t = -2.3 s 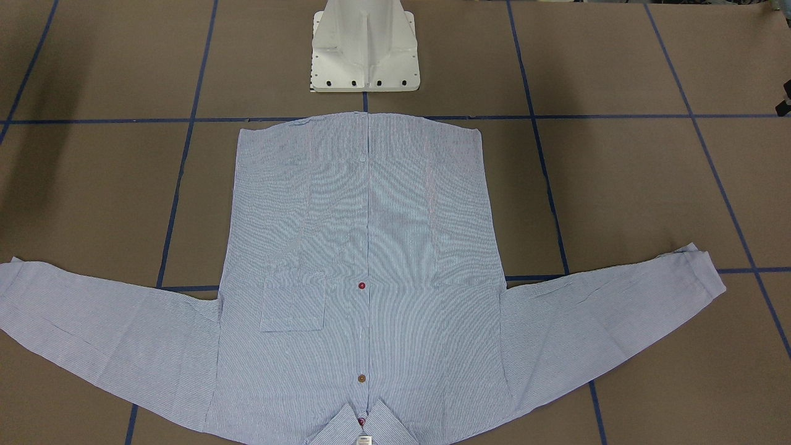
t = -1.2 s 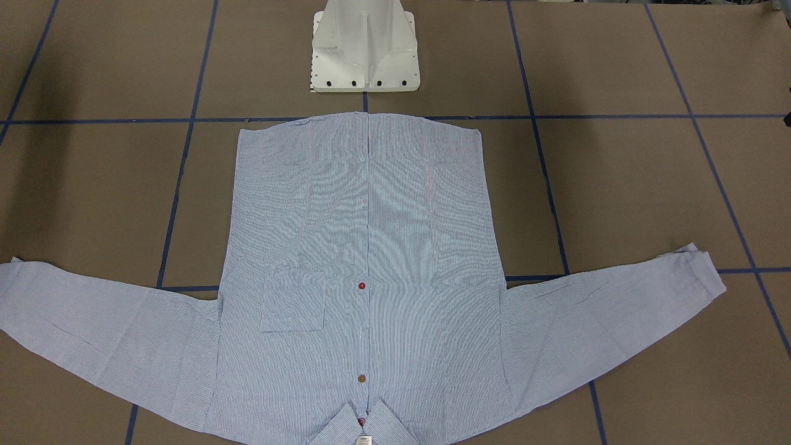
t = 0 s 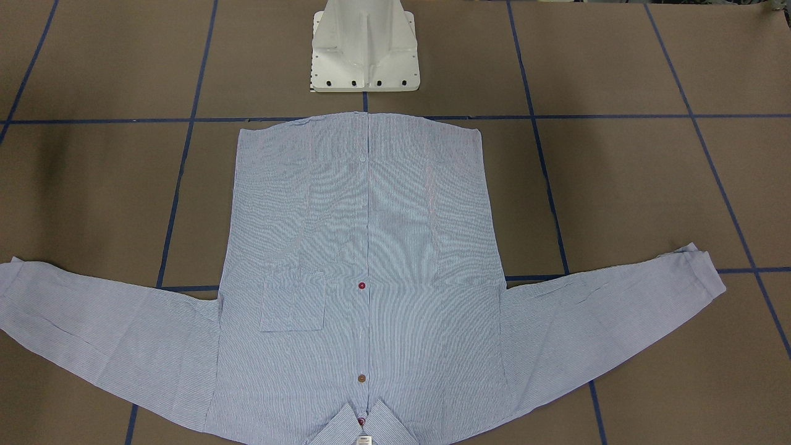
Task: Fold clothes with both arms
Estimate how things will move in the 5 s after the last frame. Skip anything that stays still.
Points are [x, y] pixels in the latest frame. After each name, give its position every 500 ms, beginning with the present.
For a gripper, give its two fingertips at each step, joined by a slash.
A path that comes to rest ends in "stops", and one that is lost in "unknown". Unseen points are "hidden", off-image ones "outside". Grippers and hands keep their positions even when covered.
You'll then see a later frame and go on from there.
light blue striped shirt: [362, 299] [362, 299] [362, 299] [362, 299] [362, 299] [362, 299] [362, 299] [362, 299] [361, 299] [369, 299] [383, 299]
robot's right gripper: outside [6, 240]/outside [5, 248]/outside [16, 254]/outside [19, 258]/outside [17, 269]/outside [16, 272]/outside [16, 272]/outside [9, 274]/[8, 274] [35, 284]/[34, 284] [160, 319]/[160, 319]

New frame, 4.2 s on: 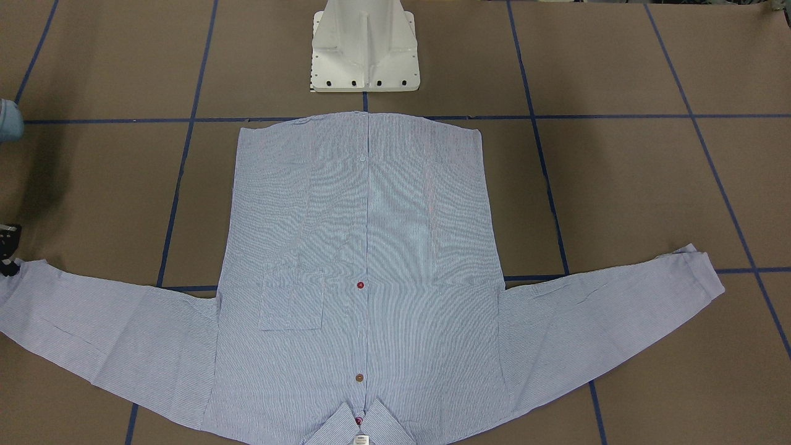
light blue striped shirt: [361, 299] [375, 299] [389, 299] [398, 299] stops
robot's right gripper: [15, 274]/[14, 274] [68, 301]/[68, 301] [228, 318]/[228, 318] [345, 320]/[344, 320] [399, 316]/[398, 315] [424, 295]/[423, 295] [473, 284]/[430, 281] [437, 316]/[385, 314] [406, 325]/[359, 321] [419, 322]/[375, 315] [444, 320]/[411, 315]

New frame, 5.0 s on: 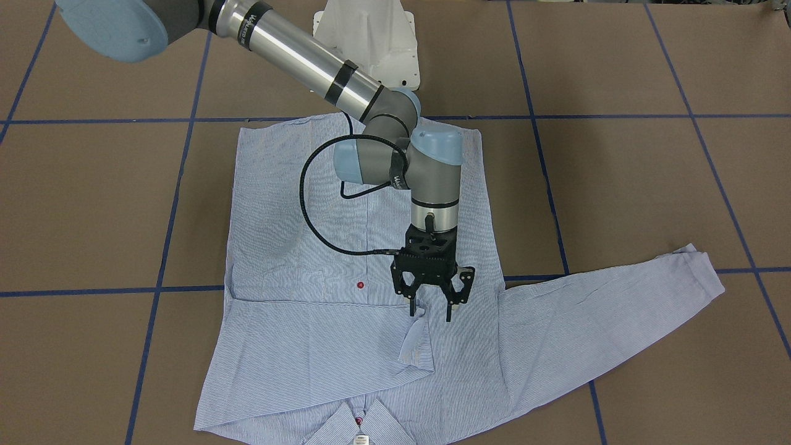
robot's left gripper: outside outside outside outside outside/[773, 221] [750, 248]/[712, 243] [721, 256]/[689, 254] [712, 265]/[685, 264] [704, 267]/[688, 266] [681, 268]/[680, 268] [635, 296]/[634, 296]
robot's right gripper: [447, 320]/[414, 315] [484, 308]/[466, 306] [491, 313]/[470, 311] [460, 330]/[411, 327] [314, 295]/[245, 297] [61, 263]/outside outside outside stops

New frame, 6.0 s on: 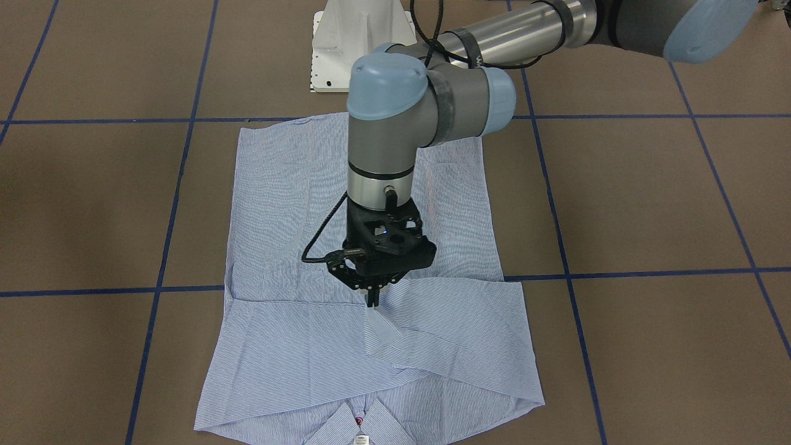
robot's left gripper: [378, 303]/[377, 303] [334, 292]/[333, 292] [312, 291]/[310, 292] [293, 271]/[259, 275] [296, 258]/[241, 257] [365, 216]/[313, 208] [465, 164]/[415, 151] [527, 136]/[482, 127] [518, 135]/[481, 133] [491, 149]/[468, 149] [485, 144]/[470, 144]
robot's right gripper: outside outside outside outside outside [134, 216]/[74, 225] [238, 156]/[191, 160] [253, 119]/[210, 121] [253, 114]/[211, 117] stops

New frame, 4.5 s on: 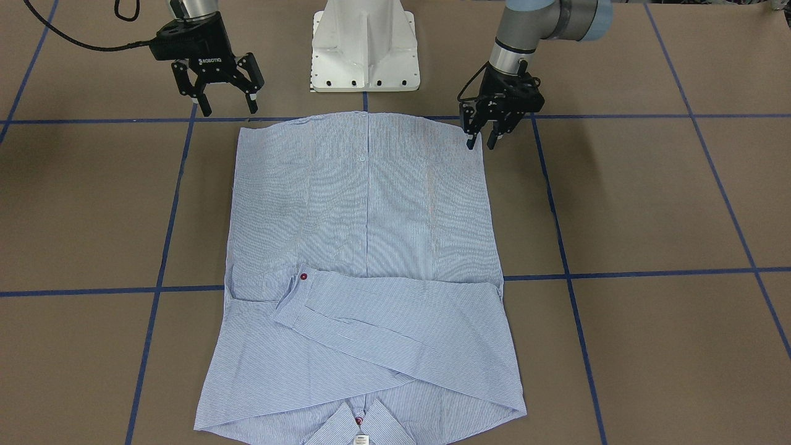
robot's left gripper: [491, 149]/[468, 149] [485, 144]/[470, 144] [486, 140]/[472, 139] [483, 137]/[470, 136] [476, 135]/[472, 135] [475, 135]/[474, 135] [472, 134]/[471, 134] stops
robot's right gripper: [254, 114]/[211, 117] [256, 113]/[213, 115] [258, 111]/[215, 114] [258, 111]/[216, 114] [258, 110]/[216, 114] [257, 110]/[215, 114] [239, 116]/[200, 120] [237, 126]/[207, 127] [250, 133]/[232, 134] stops

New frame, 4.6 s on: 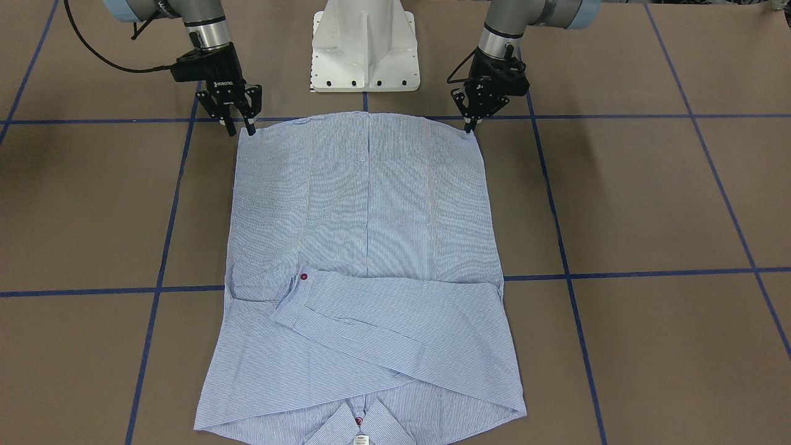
light blue striped shirt: [362, 289] [362, 289] [362, 289] [361, 288] [361, 286] [360, 285] [361, 259] [363, 228] [365, 204] [367, 233] [370, 257]
robot's left gripper: [468, 134]/[467, 134] [468, 134]/[468, 134] [468, 134]/[468, 134] [468, 134]/[467, 134] [466, 133]/[466, 133] [458, 121]/[458, 121] [459, 20]/[458, 19] [471, 37]/[470, 36] [480, 136]/[479, 136] [510, 200]/[510, 201] [499, 276]/[499, 276]
robot's right gripper: [251, 135]/[233, 136] [252, 132]/[235, 133] [250, 132]/[240, 133] [249, 133]/[241, 134] [246, 134]/[243, 134] [247, 117]/[246, 117] [232, 37]/[231, 37] [217, 48]/[216, 48] [230, 122]/[229, 122] [219, 192]/[218, 192] [239, 237]/[238, 236]

